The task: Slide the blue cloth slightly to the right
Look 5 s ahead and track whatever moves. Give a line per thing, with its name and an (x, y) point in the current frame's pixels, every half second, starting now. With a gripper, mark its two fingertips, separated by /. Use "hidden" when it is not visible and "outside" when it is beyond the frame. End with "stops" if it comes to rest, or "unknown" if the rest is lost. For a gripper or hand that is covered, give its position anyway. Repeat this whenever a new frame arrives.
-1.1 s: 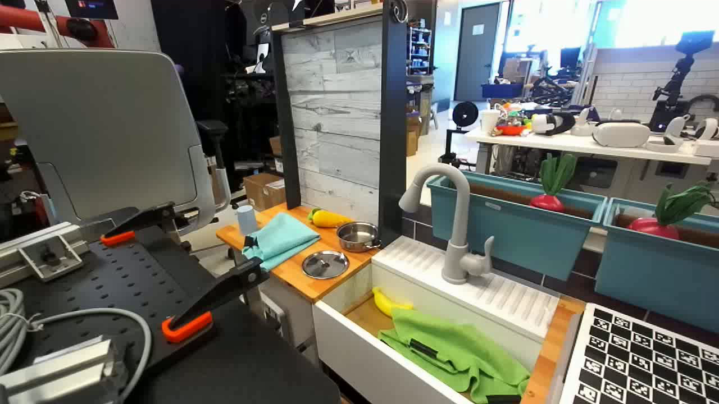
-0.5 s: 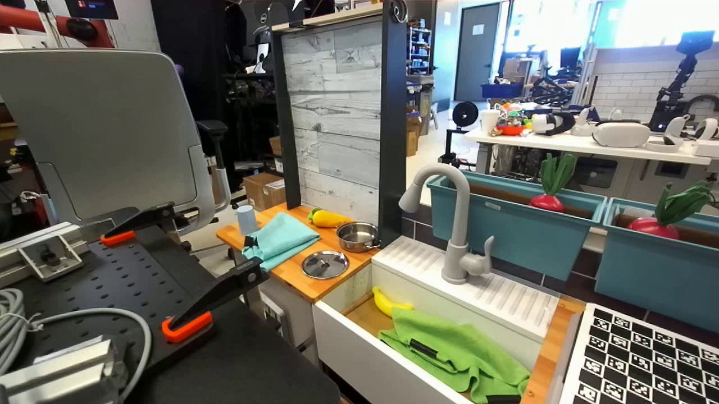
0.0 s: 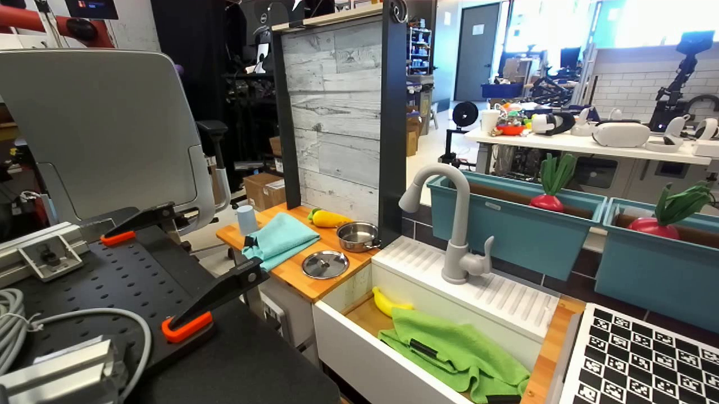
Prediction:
light blue cloth: (281, 240) (281, 240) (281, 240) (281, 240) (281, 240) (281, 241) (281, 241) (282, 242) (287, 244) (289, 247) (289, 252)
gripper: outside/(20, 1) (90, 27)/(76, 45) (171, 77)/(151, 79) (240, 133)/(220, 124) (272, 183)/(256, 167) (286, 223)/(274, 204) (285, 239)/(274, 221) (286, 243)/(276, 226) (293, 245)/(282, 228) (294, 250)/(284, 232) (293, 262)/(283, 243)

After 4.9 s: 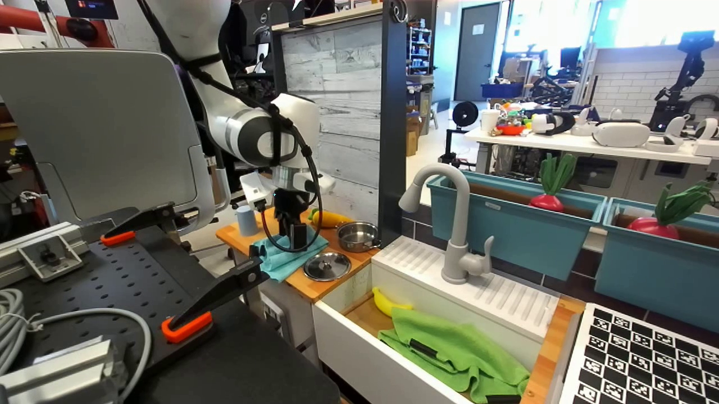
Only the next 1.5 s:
gripper: (293, 260)/(283, 241) (296, 269)/(287, 249) (301, 265)/(292, 245) (305, 242)/(296, 224)

